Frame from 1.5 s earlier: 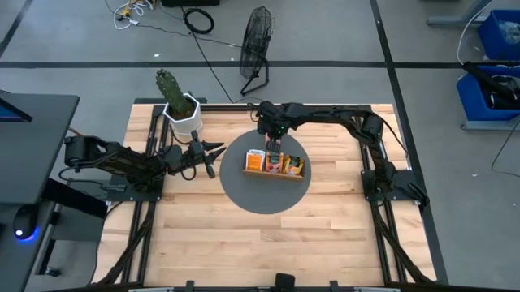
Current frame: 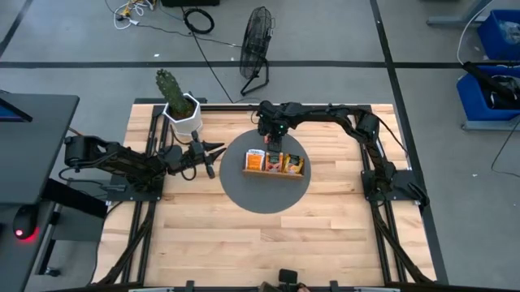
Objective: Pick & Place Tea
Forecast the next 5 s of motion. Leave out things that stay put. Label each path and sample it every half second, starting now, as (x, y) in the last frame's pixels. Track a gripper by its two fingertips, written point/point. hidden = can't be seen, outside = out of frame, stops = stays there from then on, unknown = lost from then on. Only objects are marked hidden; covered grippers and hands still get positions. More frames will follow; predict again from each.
red tea packet: (273, 142) (274, 137) (275, 132) (276, 127) (276, 127) (276, 127) (275, 130) (273, 127) (267, 127) (263, 128) (259, 129)
robot's left gripper: (225, 144)/(227, 148) (225, 144)/(227, 148) (226, 146)/(228, 150) (226, 146)/(228, 150) (226, 146)/(228, 150) (226, 146)/(228, 150) (226, 146)/(228, 150) (226, 147)/(228, 151) (226, 141)/(228, 145) (230, 135)/(232, 138) (234, 126)/(235, 129)
robot's right gripper: (273, 141)/(274, 134) (276, 135)/(276, 135) (277, 122)/(277, 122) (280, 119)/(284, 114) (281, 125)/(287, 119) (280, 124)/(286, 120) (280, 124)/(281, 123) (279, 120)/(279, 120) (276, 119)/(276, 119) (266, 124)/(266, 124) (264, 124)/(264, 124)

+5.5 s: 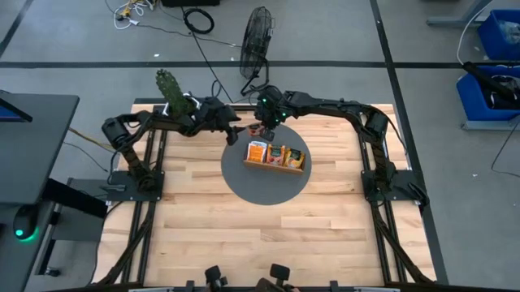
red tea packet: (255, 130) (255, 127) (255, 124) (254, 121) hidden hidden hidden hidden hidden hidden (275, 153)
robot's left gripper: (241, 121)/(245, 129) (245, 119)/(248, 128) (246, 126)/(247, 131) (246, 122)/(247, 122) (248, 134)/(248, 134) (252, 150)/(252, 150) (252, 157)/(252, 157) (252, 156)/(252, 156) (255, 157)/(255, 159) (245, 158)/(245, 161) (235, 163)/(235, 166)
robot's right gripper: (262, 125)/(262, 125) (259, 125)/(259, 125) (258, 127)/(258, 127) (261, 120)/(261, 119) (257, 128)/(258, 122) (257, 151)/(258, 143) (259, 152)/(260, 145) (256, 163)/(256, 157) (262, 158)/(262, 158) (273, 155)/(273, 155) (278, 155)/(278, 155)

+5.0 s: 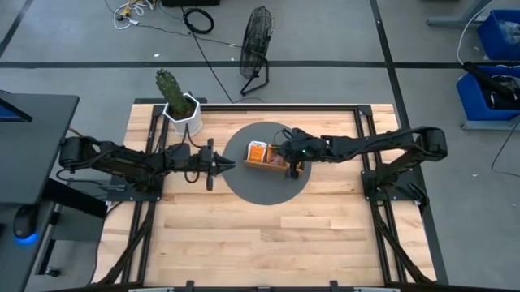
robot's left gripper: (235, 163)/(235, 166) (235, 162)/(235, 165) (235, 163)/(235, 166) (235, 163)/(235, 166) (234, 158)/(235, 161) (235, 157)/(235, 157) (228, 159)/(228, 159) (211, 156)/(211, 156) (198, 156)/(198, 156) (201, 162)/(202, 162) (203, 166)/(203, 166)
robot's right gripper: (278, 155)/(278, 155) (278, 154)/(278, 154) (277, 151)/(277, 151) (276, 157)/(276, 156) (274, 158)/(277, 149) (276, 164)/(276, 164) (298, 166)/(298, 166) (310, 165)/(310, 165) (317, 165)/(317, 165) stops

